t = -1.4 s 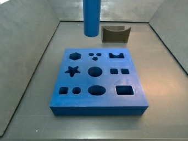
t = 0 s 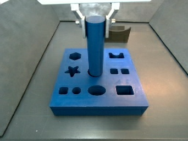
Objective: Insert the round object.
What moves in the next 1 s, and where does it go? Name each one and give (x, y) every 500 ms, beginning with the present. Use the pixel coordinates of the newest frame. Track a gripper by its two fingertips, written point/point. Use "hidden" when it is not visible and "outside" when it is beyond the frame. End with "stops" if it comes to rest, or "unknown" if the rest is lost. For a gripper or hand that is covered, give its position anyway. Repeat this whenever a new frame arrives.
blue cylinder peg: (95, 45) (93, 47) (94, 49)
gripper: (85, 38)/(107, 37) (83, 40)/(104, 39) (83, 44)/(104, 44)

